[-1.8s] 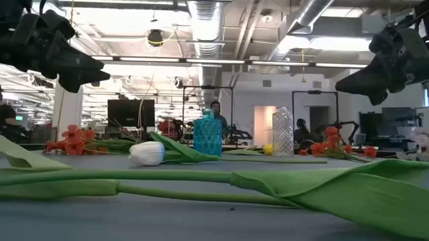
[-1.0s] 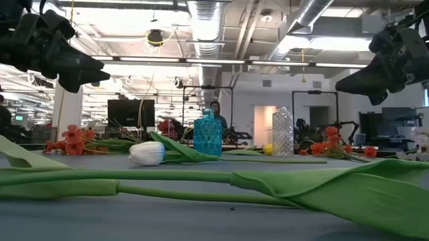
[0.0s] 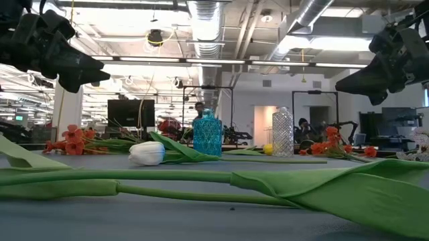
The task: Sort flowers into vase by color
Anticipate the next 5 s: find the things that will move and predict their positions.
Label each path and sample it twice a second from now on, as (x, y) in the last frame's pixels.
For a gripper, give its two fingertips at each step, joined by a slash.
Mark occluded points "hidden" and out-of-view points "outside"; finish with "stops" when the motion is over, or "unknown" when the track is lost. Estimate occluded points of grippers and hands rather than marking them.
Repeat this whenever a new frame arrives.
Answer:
white tulip with long stem: (204, 155) (204, 155) (204, 155) (204, 155) (204, 155) (204, 155) (204, 155) (204, 155) (203, 133) (202, 122) (200, 120)
robot's left gripper: (109, 78)/(103, 69) (109, 78)/(103, 69) (113, 71)/(113, 56) (122, 74)/(124, 58) (170, 48)/(172, 36) (226, 93)/(231, 90) (234, 139)/(240, 141) (220, 164)/(223, 167) (220, 142)/(220, 142) (221, 123)/(221, 123) (219, 124)/(219, 124)
robot's right gripper: (337, 87)/(336, 90) (337, 87)/(336, 90) (335, 85)/(334, 87) (334, 73)/(332, 75) (334, 70)/(332, 72) (331, 73)/(329, 75) (326, 75)/(324, 76) (327, 79)/(324, 80) (315, 83)/(312, 83) (299, 107)/(294, 104) (298, 127)/(289, 123)

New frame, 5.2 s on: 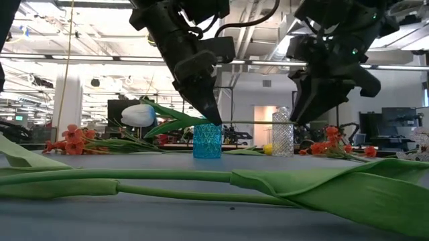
white tulip with long stem: (199, 120) (202, 120) (202, 119) (202, 119) (188, 74) (173, 28) hidden (216, 5) (221, 5) (221, 7) (219, 9)
robot's left gripper: (218, 124)/(218, 124) (221, 122)/(221, 122) (221, 122)/(221, 122) (222, 122)/(222, 122) (233, 97)/(233, 97) (225, 50)/(226, 45) (229, 19)/(228, 13) (227, 32)/(228, 28) (227, 18)/(226, 13) (227, 6)/(227, 1) (227, 2)/(227, 2)
robot's right gripper: (296, 124)/(290, 121) (298, 125)/(296, 124) (302, 127)/(295, 124) (302, 128)/(302, 128) (311, 130)/(310, 130) (304, 103)/(303, 104) (243, 31)/(242, 31) (230, 28)/(229, 29) (229, 33)/(228, 34) (229, 34)/(228, 35) (229, 35)/(227, 37)

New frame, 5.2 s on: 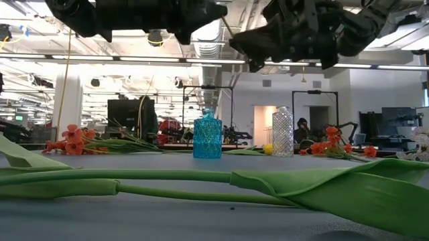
white tulip with long stem: (219, 9) (236, 23) (261, 32) (268, 36) (265, 39) (271, 68) (274, 82) (274, 84) stops
robot's left gripper: (227, 13)/(227, 13) (249, 47)/(249, 47) (277, 64)/(277, 64) (277, 71)/(277, 71) (278, 74)/(278, 74) (276, 91)/(277, 90) (263, 99)/(267, 97) (215, 90)/(217, 90) (157, 43)/(159, 42) (53, 77)/(58, 75) outside
robot's right gripper: (235, 39)/(230, 44) (287, 80)/(280, 89) (321, 108)/(315, 116) (334, 100)/(324, 109) (330, 101)/(321, 109) (330, 101)/(321, 109) (330, 101)/(321, 109) (330, 101)/(321, 109) (328, 97)/(319, 105) (320, 83)/(312, 94) (321, 87)/(312, 96)

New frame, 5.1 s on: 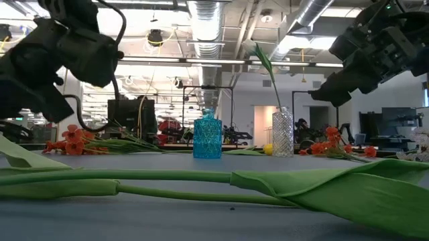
white blossom bunch with grassy leaves: hidden hidden hidden hidden hidden (56, 130) (119, 104) (124, 104) (118, 111) (112, 108) (194, 56)
white tulip with broad leaves: (74, 181) (74, 181) (74, 181) (74, 181) (74, 181) (94, 177) (164, 172) (225, 174) stops
robot's left gripper: outside outside outside outside outside (102, 121)/(103, 121) (212, 71)/(212, 70) (206, 79)/(206, 78) (200, 83)/(200, 82) (199, 87)/(199, 85) (202, 81)/(203, 73)
robot's right gripper: (319, 88)/(311, 97) (314, 100)/(306, 108) (311, 103)/(303, 111) (313, 103)/(305, 111) (313, 102)/(304, 110) (314, 72)/(301, 82) (296, 39)/(285, 31) (243, 70)/(237, 51) (224, 87)/(219, 68) (224, 81)/(224, 79) (243, 93)/(242, 92)

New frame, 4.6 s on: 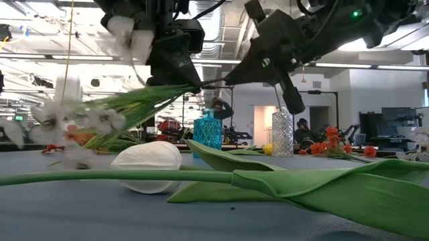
white blossom bunch with grassy leaves: (111, 107) (215, 44) (268, 5) (250, 6) (238, 7) (226, 8) (245, 10) (270, 13) (281, 17) (287, 22) (289, 29)
robot's left gripper: (200, 90)/(200, 86) (204, 78)/(206, 72) (228, 33)/(229, 28) (231, 9)/(234, 1) outside outside (232, 3)/(232, 3) (273, 27)/(273, 27) (299, 36)/(299, 36) (295, 49)/(295, 49) (294, 52)/(294, 52)
robot's right gripper: (226, 83)/(226, 82) (251, 81)/(250, 80) (270, 13)/(269, 13) (243, 23)/(242, 25) (232, 33)/(231, 34) (232, 32)/(231, 34) (246, 33)/(238, 48) (311, 85)/(302, 99) (325, 88)/(320, 100) (330, 93)/(324, 104) (329, 91)/(323, 102)

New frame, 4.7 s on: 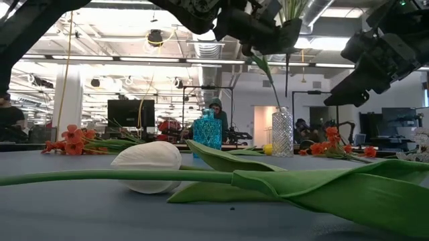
white blossom bunch with grassy leaves: (290, 23) (288, 33) (287, 44) (286, 54) (286, 65) (285, 76) (284, 87) stops
white blossom bunch: (420, 147) (420, 147) (420, 147) (420, 147) (420, 147) (420, 147) (420, 147) (420, 147) (420, 147) (410, 141) (400, 135)
robot's left gripper: (293, 49)/(293, 49) (292, 60)/(292, 60) (291, 63)/(291, 63) (286, 78)/(290, 77) (278, 89)/(284, 89) (256, 70)/(259, 69) (222, 52)/(222, 49) (212, 3)/outside (206, 7)/outside (206, 11)/(204, 4) (209, 10)/(209, 4)
robot's right gripper: (330, 93)/(324, 104) (331, 90)/(324, 101) (332, 89)/(325, 100) (332, 89)/(325, 100) (335, 93)/(327, 104) (340, 71)/(331, 85) (353, 61)/(332, 76) (392, 109)/(361, 112) (408, 132)/(379, 137) outside/(415, 160) (424, 157)/(422, 157)

